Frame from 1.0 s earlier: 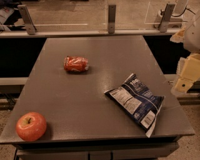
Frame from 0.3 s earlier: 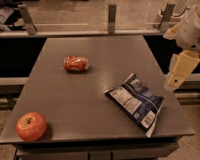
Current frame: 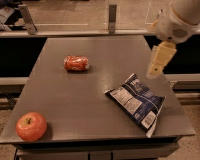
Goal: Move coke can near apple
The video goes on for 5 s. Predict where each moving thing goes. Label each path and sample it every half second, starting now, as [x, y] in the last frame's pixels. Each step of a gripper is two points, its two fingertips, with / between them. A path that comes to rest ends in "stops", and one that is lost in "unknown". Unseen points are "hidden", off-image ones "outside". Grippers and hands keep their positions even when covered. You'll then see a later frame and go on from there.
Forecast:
red coke can: [76, 64] [76, 64] [76, 64] [76, 64] [76, 64] [78, 63] [82, 62] [84, 57] [81, 60] [56, 72] [49, 87]
robot gripper with yellow fingers: [151, 77]/[149, 29] [119, 68]/[118, 28] [96, 68]/[97, 33] [82, 74]/[83, 41] [76, 76]/[77, 49] [76, 75]/[76, 55] [80, 72]/[82, 56] [83, 67]/[84, 52] [81, 70]/[82, 55] [61, 83]/[54, 68] [57, 99]/[47, 84]

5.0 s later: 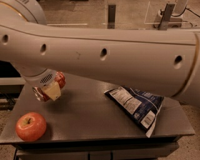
red coke can: [49, 87] [54, 84] [56, 83] [55, 88] [54, 92] [52, 96] [49, 98] [47, 100] stops
robot gripper with yellow fingers: [57, 99]/[47, 84] [62, 96]/[50, 82] [65, 94]/[51, 82] [65, 98]/[48, 87] [65, 101]/[44, 92] [64, 104]/[41, 96] [62, 107]/[39, 99] [60, 109]/[37, 102] [60, 110]/[34, 103] [71, 109]/[18, 98] [81, 93]/[26, 84]

